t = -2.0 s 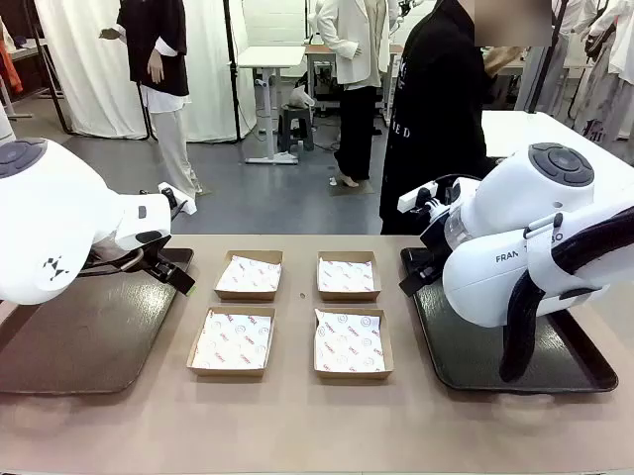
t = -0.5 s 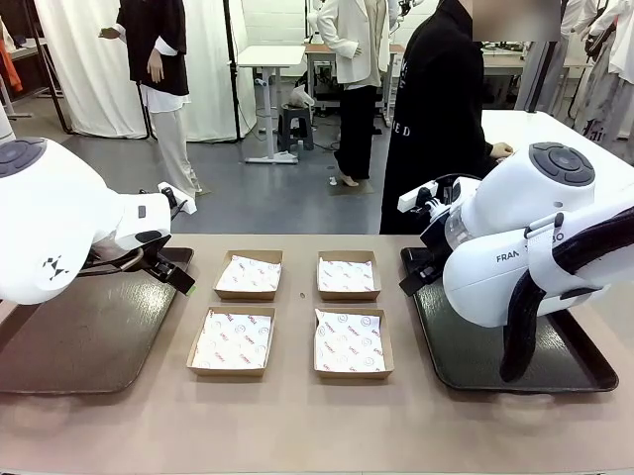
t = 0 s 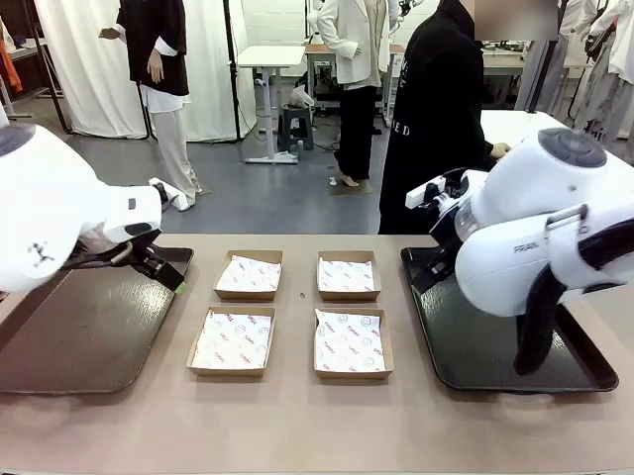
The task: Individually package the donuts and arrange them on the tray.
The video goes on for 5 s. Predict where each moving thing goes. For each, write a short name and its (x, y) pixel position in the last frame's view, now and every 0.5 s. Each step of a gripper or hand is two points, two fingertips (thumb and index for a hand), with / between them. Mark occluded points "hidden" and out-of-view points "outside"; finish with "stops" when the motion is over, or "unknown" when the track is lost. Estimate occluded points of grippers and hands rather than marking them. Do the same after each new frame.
chocolate donut: hidden hidden hidden (489, 165) (391, 162) (357, 167) (328, 172) (322, 179) (317, 186) (311, 194) (315, 190)
red glazed donut: hidden (501, 160) (478, 163) (432, 160) (344, 146) (315, 148) (290, 151) (278, 156) (267, 162) (259, 171) (262, 168)
yellow glazed donut: hidden hidden (517, 168) (462, 172) (354, 161) (315, 164) (282, 168) (272, 175) (262, 183) (256, 194) (260, 190)
purple sprinkled donut: hidden (500, 148) (500, 156) (460, 155) (382, 149) (355, 152) (332, 155) (324, 160) (317, 166) (310, 173) (312, 169)
small black serving tray: hidden hidden (505, 170) (469, 170) (369, 162) (336, 166) (307, 171) (299, 177) (291, 184) (285, 192) (290, 188)
hand on the left: (507, 147)/(511, 152) (502, 134)/(506, 142) (492, 178)/(485, 187) (421, 169)/(415, 177) (319, 151)/(312, 158) (283, 152)/(276, 158) (251, 155)/(244, 160) (236, 162)/(229, 167) (221, 171)/(214, 175) (214, 182)/(207, 187) (219, 179)/(212, 183)
hand on the right: outside outside outside (497, 157)/(505, 156) (420, 160)/(429, 163) (394, 166)/(402, 170) (372, 171)/(380, 177) (369, 176)/(377, 181) (365, 181)/(373, 185) (360, 188)/(368, 192) (362, 183)/(370, 187)
robot's left gripper: (181, 290)/(149, 269) (136, 274)/(103, 250) (110, 266)/(76, 238) (94, 214)/(68, 222) (25, 175)/(26, 224) outside outside outside stops
robot's right gripper: (448, 266)/(415, 289) (495, 250)/(464, 279) (521, 230)/(490, 264) (527, 252)/(502, 252) (582, 281)/(585, 237) (632, 302)/(631, 252) outside stops

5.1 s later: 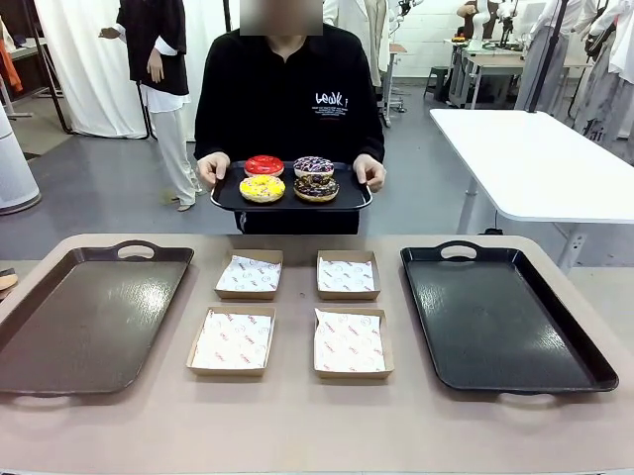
chocolate donut: (316, 188) (331, 184) stops
red glazed donut: (263, 167) (280, 162) stops
yellow glazed donut: (262, 188) (278, 183) stops
purple sprinkled donut: (313, 168) (329, 164) stops
small black serving tray: (291, 187) (307, 182) stops
hand on the left: (221, 177)/(214, 182) (239, 171)/(233, 178) stops
robot's right gripper: outside (609, 287)/(591, 241) (493, 300)/(445, 278) (452, 334)/(398, 327) (437, 340)/(384, 333) (439, 339)/(386, 331) (412, 334)/(361, 333) (410, 326)/(361, 327) (398, 342)/(375, 341) (387, 346)/(382, 346) (383, 346)/(382, 346)

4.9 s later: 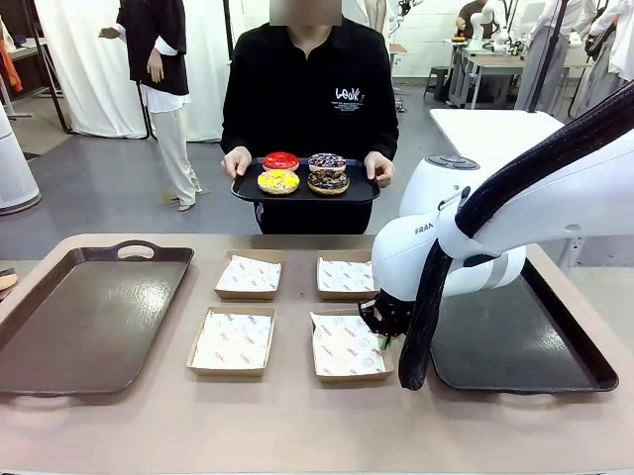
paper-lined cardboard box: (352, 345) (344, 310) (336, 275) (336, 228) (333, 207) (332, 207) (332, 207) (332, 207) (332, 209) (335, 208) (345, 201)
chocolate donut: (328, 181) (328, 182) (328, 182) (327, 178) (326, 179) (322, 174) (317, 159) (324, 192) (328, 207) (330, 208) (339, 201)
red glazed donut: (280, 162) (280, 162) (280, 162) (279, 158) (278, 163) (276, 164) (277, 164) (282, 167) (286, 169) (282, 172) (269, 172)
purple sprinkled donut: (327, 163) (327, 163) (327, 163) (326, 160) (323, 162) (321, 163) (323, 164) (326, 165) (331, 167) (327, 169) (316, 170)
hand on the left: (241, 174)/(234, 179) (240, 174)/(234, 179) (240, 173)/(234, 178) (241, 168)/(233, 173) (260, 154)/(254, 165) (316, 171)/(340, 171) (307, 158)/(339, 155) (316, 187)/(344, 192) (310, 192)/(327, 199) (238, 159)/(223, 172) (225, 170)/(216, 180)
robot's right gripper: (385, 346)/(381, 346) (377, 335)/(377, 335) (377, 273)/(376, 273) (372, 219)/(371, 219) (371, 200)/(371, 200) stops

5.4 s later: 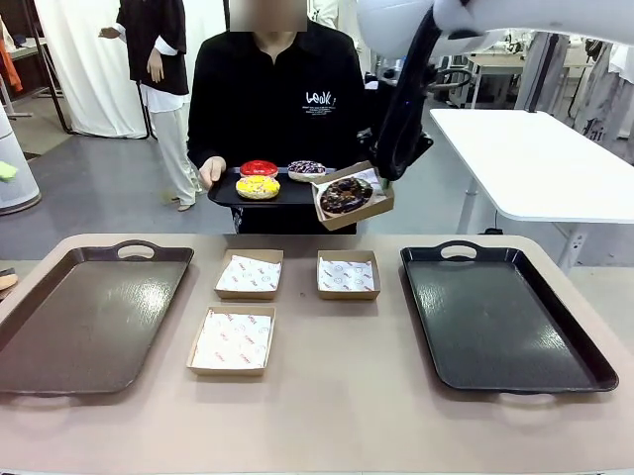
paper-lined cardboard box: (353, 195) (418, 227) (464, 263) (474, 288) (475, 290) (474, 297) (477, 329) (482, 340) (477, 338) (475, 336) (474, 334)
chocolate donut: (346, 196) (410, 230) (455, 268) (465, 295) (467, 297) (465, 303) (470, 333) (474, 345) (468, 344) stops
red glazed donut: (259, 171) (272, 169) (282, 166) (287, 164) stops
yellow glazed donut: (258, 187) (271, 186) (282, 184) (287, 181) stops
purple sprinkled donut: (306, 170) (318, 169) (329, 167) (333, 166) stops
small black serving tray: (285, 186) (299, 185) (309, 184) (313, 182) stops
hand on the left: (215, 179)/(210, 187) (228, 177)/(223, 184) (239, 174)/(234, 181) (244, 172)/(239, 180) stops
robot's left gripper: (9, 181)/outside (133, 210)/(86, 237) (195, 261)/(144, 273) (222, 310)/(171, 315) (219, 318)/(169, 321) (220, 316)/(170, 320) (217, 312)/(168, 307) (222, 326)/(174, 317) (229, 334)/(181, 329) (228, 337)/(179, 336) (226, 335)/(177, 335)
robot's right gripper: (386, 187)/(385, 187) (454, 212)/(453, 212) (502, 259)/(501, 259) (511, 288)/(510, 288) (511, 288)/(510, 288) (510, 288)/(510, 288) (513, 320)/(513, 320) (519, 334)/(518, 334) (512, 334)/(511, 334) stops

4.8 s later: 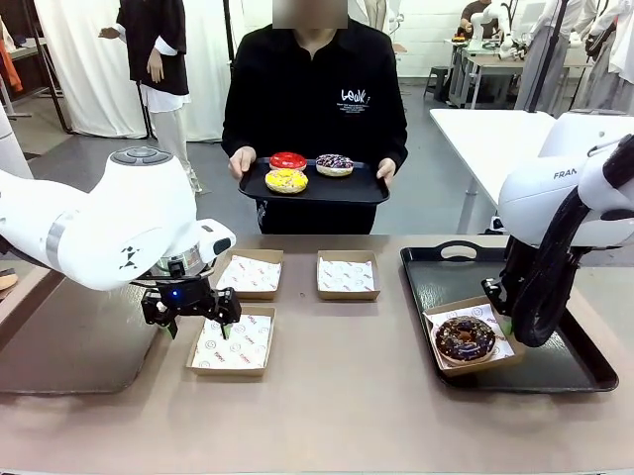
paper-lined cardboard box: (233, 341) (233, 341) (233, 341) (233, 341) (235, 340) (237, 340) (242, 316) (252, 276) (262, 257) (272, 237) (282, 230)
red glazed donut: (287, 162) (287, 162) (287, 162) (287, 162) (287, 163) (286, 163) (285, 162) (286, 160) (287, 161) (288, 162) (288, 144)
hand on the left: (245, 170)/(240, 178) (245, 170)/(240, 178) (245, 170)/(240, 178) (245, 170)/(240, 178) (244, 171)/(239, 179) (245, 172)/(239, 179) (253, 159)/(243, 169) (263, 146)/(253, 157) (272, 156)/(277, 158) (280, 165)/(302, 159) (280, 144)/(305, 139)
robot's left gripper: (226, 335)/(177, 335) (226, 335)/(177, 335) (221, 338)/(182, 338) (210, 345)/(201, 346) (210, 348)/(201, 348) (206, 347)/(205, 347) (208, 329)/(208, 329) (217, 272)/(217, 272) (233, 244)/(233, 244) (241, 232)/(240, 232) (250, 228)/(249, 228)
robot's right gripper: (509, 331)/(508, 331) (508, 330)/(507, 330) (521, 331)/(495, 329) (525, 331)/(491, 328) (535, 328)/(483, 323) (541, 322)/(487, 317) (560, 299)/(517, 281) outside/(626, 257) outside outside outside

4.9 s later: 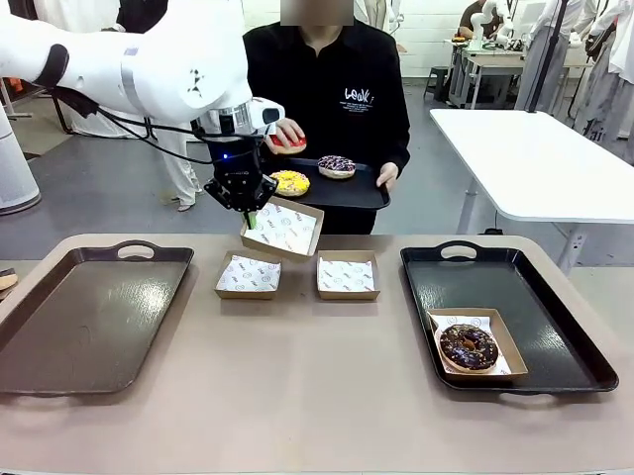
paper-lined cardboard box: (282, 229) (278, 236) (280, 236) (280, 236) (280, 236) (280, 236) (280, 236) (234, 239) (176, 243) (140, 268) (104, 293)
red glazed donut: (286, 142) (293, 152) (293, 224) (288, 238) (288, 238) (288, 238) (288, 238) (245, 243) (190, 248) (154, 273) (119, 298)
yellow glazed donut: (288, 183) (293, 187) (298, 187) (297, 188) (278, 187) (267, 186) (266, 186) (275, 183) (287, 179) (285, 176) (284, 173)
purple sprinkled donut: (337, 167) (340, 169) (342, 168) (340, 169) (326, 171) (315, 170) (315, 169) (324, 167) (336, 164) (334, 162) (332, 160)
small black serving tray: (316, 185) (320, 187) (324, 186) (323, 187) (305, 187) (295, 186) (294, 186) (303, 183) (315, 180) (313, 178) (311, 175)
hand on the left: (278, 142)/(303, 138) (285, 148)/(312, 142) (295, 213)/(321, 222) (300, 194)/(314, 203) outside outside outside outside (248, 170)/(242, 176) (246, 167)/(240, 174) (245, 165)/(238, 171)
hand on the right: (378, 184)/(387, 188) (381, 185)/(390, 188) (384, 183)/(393, 186) (383, 183)/(392, 186) (368, 186)/(377, 189) (358, 185)/(367, 189) (357, 184)/(366, 188) (367, 182)/(376, 186) (379, 180)/(388, 183) (377, 177)/(386, 181) (375, 174)/(384, 180)
robot's left gripper: (251, 226)/(250, 226) (246, 235)/(246, 235) (249, 231)/(249, 231) (249, 231)/(248, 231) (249, 231)/(248, 231) (249, 231)/(248, 231) (249, 231)/(248, 231) (235, 226)/(234, 226) (149, 238)/(148, 238) (62, 287)/(61, 287) (34, 310)/(33, 310)
robot's right gripper: outside outside outside outside outside outside outside (632, 246)/outside (545, 179)/(523, 149) (468, 201)/(434, 193) (439, 222)/(404, 219)

